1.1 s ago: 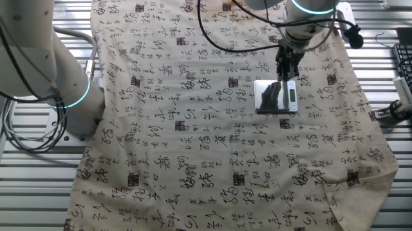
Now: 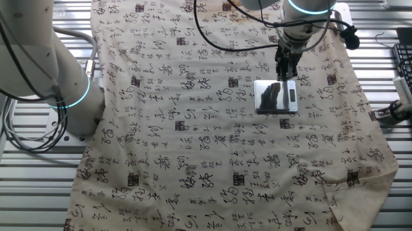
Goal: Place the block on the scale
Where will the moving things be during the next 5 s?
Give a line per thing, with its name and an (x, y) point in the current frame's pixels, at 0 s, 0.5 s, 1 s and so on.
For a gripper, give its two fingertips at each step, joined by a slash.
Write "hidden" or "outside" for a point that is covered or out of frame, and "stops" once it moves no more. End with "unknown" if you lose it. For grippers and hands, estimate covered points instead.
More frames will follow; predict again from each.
small brown block: (281, 77) (281, 78) (280, 82) (279, 86) (278, 90) stops
gripper: (280, 74)/(280, 79) (280, 74)/(280, 79) (279, 78)/(279, 82) (278, 81)/(279, 86) (277, 85)/(278, 90) stops

